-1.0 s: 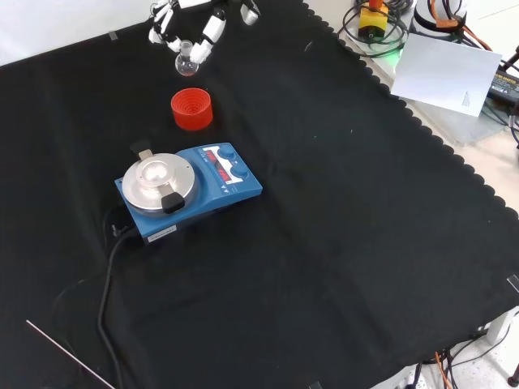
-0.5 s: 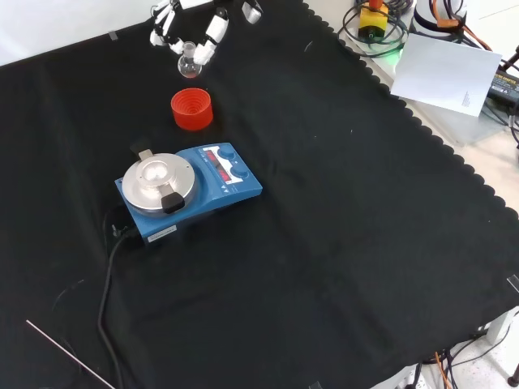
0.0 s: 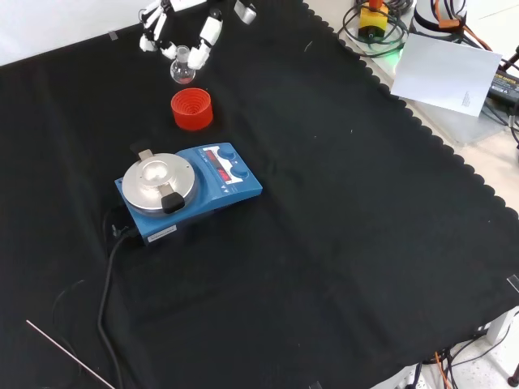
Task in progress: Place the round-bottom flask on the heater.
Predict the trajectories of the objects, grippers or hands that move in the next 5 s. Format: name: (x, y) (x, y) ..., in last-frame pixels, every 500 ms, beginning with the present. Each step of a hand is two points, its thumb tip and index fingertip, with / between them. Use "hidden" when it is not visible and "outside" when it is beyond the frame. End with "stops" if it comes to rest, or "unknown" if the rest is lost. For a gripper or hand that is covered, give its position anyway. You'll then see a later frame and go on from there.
glass round-bottom flask: (182, 66) (178, 85) (171, 107) (165, 128) (160, 142) (156, 153) (155, 158) (153, 163) stops
white robot hand: (192, 66)/(175, 55) (190, 83)/(171, 74) (184, 106)/(164, 96) (178, 127)/(157, 117) (172, 140)/(151, 131) (168, 150)/(148, 142) (167, 154)/(147, 147) (164, 160)/(145, 153) (164, 162)/(140, 156) (167, 159)/(123, 158) (173, 152)/(118, 150)

